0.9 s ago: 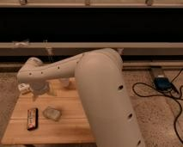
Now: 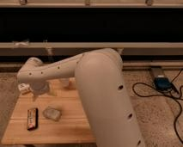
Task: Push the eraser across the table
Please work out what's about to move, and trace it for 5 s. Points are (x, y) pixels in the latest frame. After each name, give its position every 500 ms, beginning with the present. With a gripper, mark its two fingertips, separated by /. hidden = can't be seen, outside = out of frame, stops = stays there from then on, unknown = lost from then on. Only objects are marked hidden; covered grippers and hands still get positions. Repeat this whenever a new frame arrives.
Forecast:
black eraser with orange label: (33, 119) (33, 119) (33, 119) (33, 119) (33, 119) (33, 119) (33, 119) (33, 119) (33, 117) (32, 111) (32, 104)
robot's right gripper: (55, 97)/(34, 102) (55, 97)/(34, 102) (55, 97)/(34, 102) (50, 102)/(29, 111) (49, 118)/(27, 129) (44, 130)/(33, 136) (31, 138)/(30, 139) (31, 137)/(29, 138) (30, 132)/(29, 133) (31, 126)/(30, 126) (30, 118)/(29, 119)

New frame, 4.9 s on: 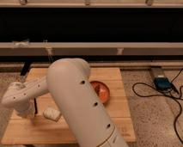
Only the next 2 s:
black eraser with orange label: (32, 105) (31, 100) (31, 96) (31, 92) (30, 93)
robot's right gripper: (31, 119)/(29, 120) (28, 113)/(27, 114) (29, 107)/(27, 107) (29, 102)/(28, 102) (34, 98)/(33, 98)

